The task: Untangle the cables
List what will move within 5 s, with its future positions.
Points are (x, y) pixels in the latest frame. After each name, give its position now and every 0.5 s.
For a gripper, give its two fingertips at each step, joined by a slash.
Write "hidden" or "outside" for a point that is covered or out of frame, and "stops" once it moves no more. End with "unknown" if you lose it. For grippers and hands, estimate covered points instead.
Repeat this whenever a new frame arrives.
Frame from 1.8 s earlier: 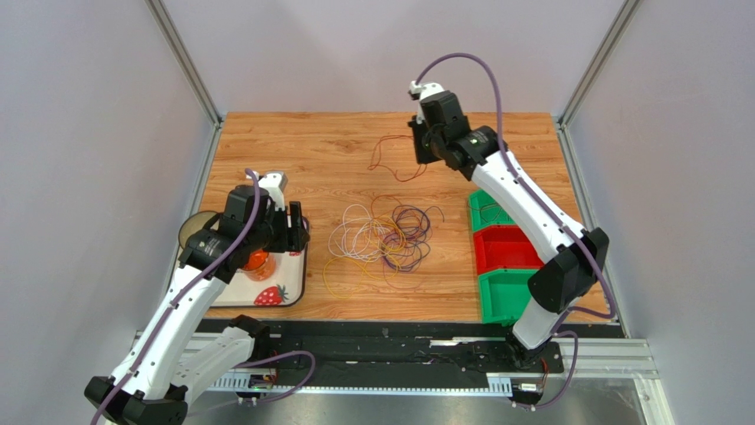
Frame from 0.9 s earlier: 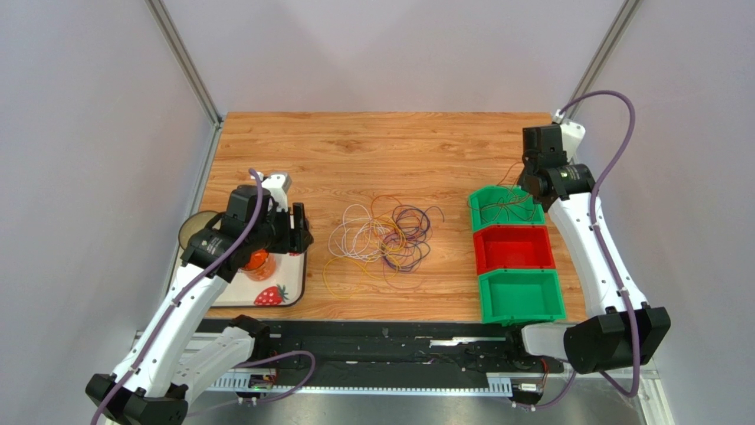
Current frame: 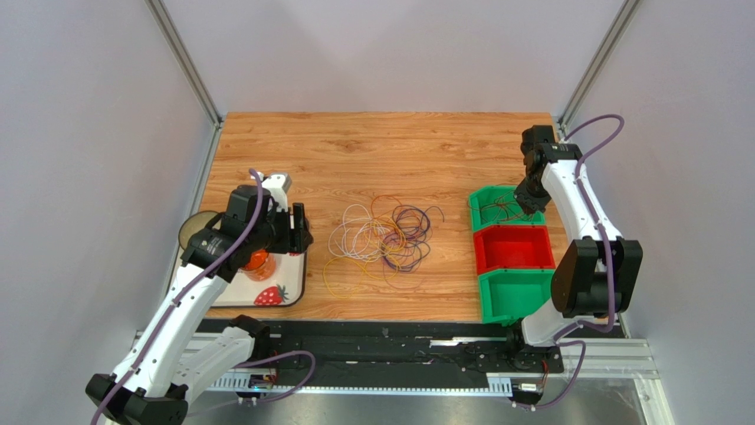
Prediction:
white cable: (357, 229) (357, 229) (357, 229) (357, 229) (357, 229) (357, 229) (357, 229) (357, 229) (357, 227) (357, 200) (359, 181)
robot's left gripper: (288, 237)/(312, 239) (288, 237)/(312, 239) (288, 237)/(311, 239) (287, 237)/(311, 238) (286, 237)/(310, 238) (313, 232)/(333, 231) (332, 212)/(351, 211) (337, 212)/(354, 212) (347, 213)/(347, 213) (347, 192)/(347, 192) (335, 119)/(335, 119)
robot's right gripper: (529, 212)/(529, 212) (521, 208)/(521, 208) (514, 206)/(515, 206) (514, 192)/(526, 200) (478, 178)/(488, 182) (428, 207)/(443, 208) (426, 223)/(440, 222) (427, 228)/(441, 228) (428, 230)/(442, 230) (426, 231)/(439, 230) (417, 212)/(428, 209)

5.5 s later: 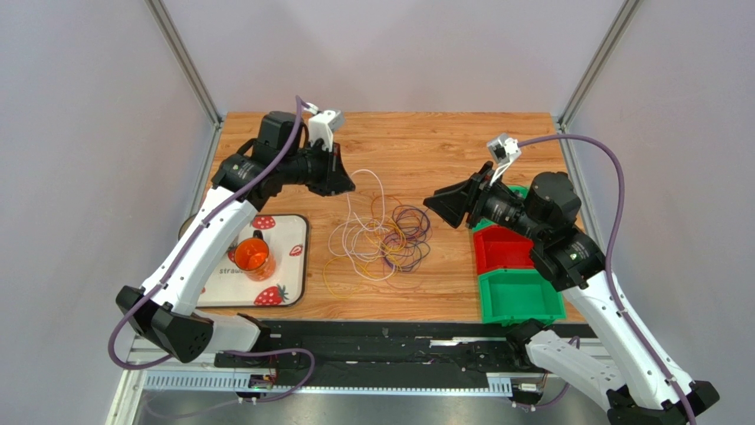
white cable: (369, 224) (379, 249) (374, 245) (376, 250) (374, 251) (379, 242) (407, 212) (459, 199) (486, 203) (495, 210) (503, 218)
robot's left gripper: (354, 186)/(354, 186) (375, 207)/(375, 207) (377, 212)/(377, 212) (378, 214)/(378, 214) (379, 216)/(379, 216) (377, 216)/(378, 217) (330, 199)/(356, 213) (298, 208)/(327, 217) stops
robot's right gripper: (424, 201)/(433, 193) (400, 202)/(406, 191) (384, 212)/(390, 204) (393, 201)/(400, 192) (383, 203)/(388, 196) (377, 206)/(377, 206) (422, 170)/(422, 170) (514, 152)/(514, 152) (536, 163)/(536, 163) (534, 179)/(534, 179) (550, 184)/(550, 184)

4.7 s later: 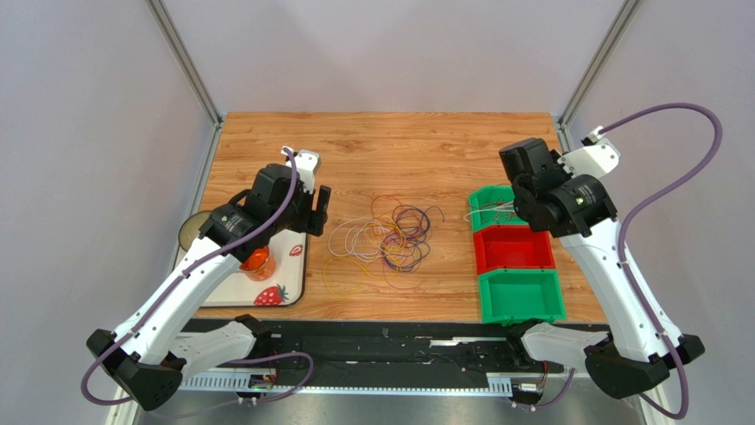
white cable: (497, 211) (507, 220) (515, 220) (509, 235) (515, 239) (513, 251) stops
robot's right gripper: (545, 181)/(545, 181) (549, 196)/(549, 196) (563, 189)/(563, 189) (557, 202)/(557, 202) (553, 210)/(553, 210) (542, 241)/(542, 241) (527, 237)/(527, 237) (526, 244)/(526, 244) (526, 224)/(545, 242) (527, 214)/(535, 220) (478, 217)/(482, 219)

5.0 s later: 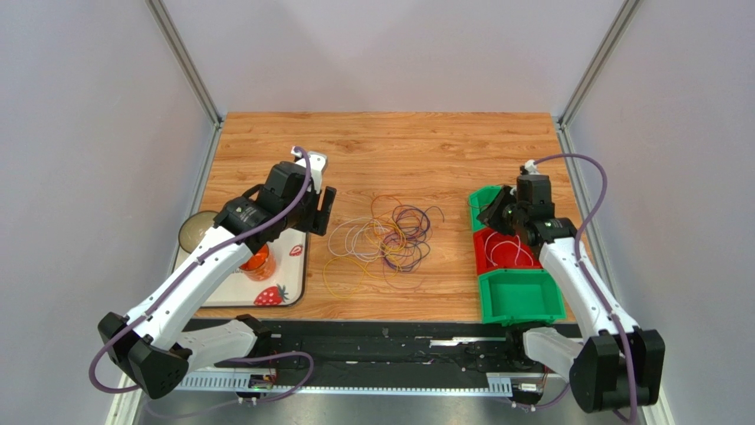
white cable: (357, 240) (357, 240) (357, 240) (357, 240) (357, 240) (357, 240) (358, 241) (359, 239) (361, 231) (358, 222) (357, 222)
robot's left gripper: (300, 211)/(327, 219) (300, 211)/(327, 220) (301, 212)/(328, 221) (314, 217)/(341, 220) (321, 228)/(351, 230) (337, 238)/(360, 240) (346, 242)/(355, 243) (345, 242)/(345, 242) (335, 191)/(335, 191) (327, 173)/(327, 173) (332, 184)/(332, 184)
robot's right gripper: (478, 217)/(482, 219) (486, 226)/(489, 228) (498, 232)/(502, 235) (479, 213)/(487, 218) (471, 219)/(479, 223) (471, 219)/(479, 223) (470, 220)/(478, 224) (469, 220)/(477, 224) (449, 221)/(459, 224) (408, 206)/(421, 203) (375, 202)/(392, 206)

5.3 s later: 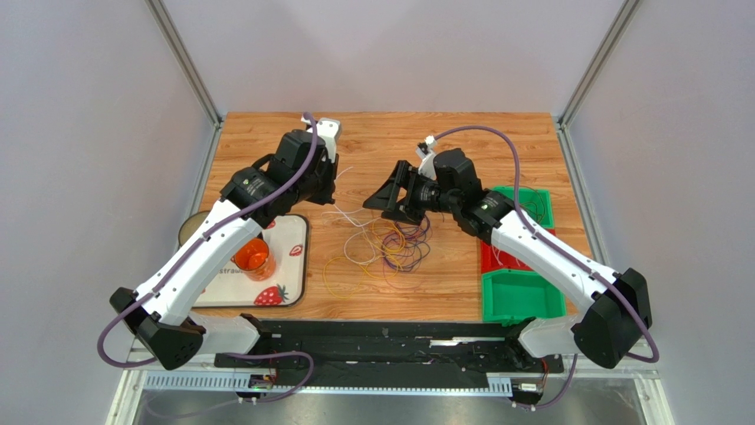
white cable: (357, 226) (357, 227) (356, 228) (357, 228) (358, 228) (359, 228) (362, 227) (364, 217) (357, 169) (397, 127) (488, 111)
robot's left gripper: (333, 187)/(333, 187) (332, 190)/(332, 190) (333, 198)/(333, 198) (342, 196)/(342, 196) (345, 197)/(345, 197) (349, 196)/(349, 196) (351, 200)/(351, 200) (330, 203)/(354, 198) (270, 206)/(301, 206) (268, 217)/(297, 218) (269, 218)/(297, 219)
robot's right gripper: (365, 204)/(382, 214) (360, 206)/(376, 221) (360, 207)/(374, 225) (350, 217)/(362, 234) (352, 212)/(361, 226) (362, 210)/(370, 223) (363, 213)/(363, 213) (359, 192)/(359, 192) (354, 129)/(354, 129) (396, 77)/(396, 77) (496, 55)/(496, 55)

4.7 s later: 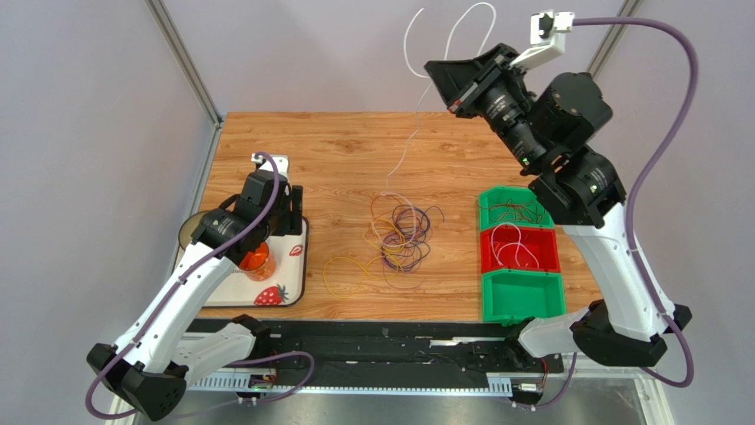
white cable: (425, 112) (532, 111) (567, 144) (574, 183) (567, 204) (539, 229) (527, 240) (521, 235) (518, 239) (518, 244) (521, 247)
robot's right gripper: (431, 63)/(431, 63) (544, 59)/(544, 59) (589, 89)/(589, 89) (621, 126)/(621, 126) (633, 145)/(633, 145) (590, 172)/(590, 172) (556, 189)/(556, 189) (538, 210)/(538, 210) (512, 233)/(512, 233) (515, 241)/(515, 241) (524, 251)/(524, 251)

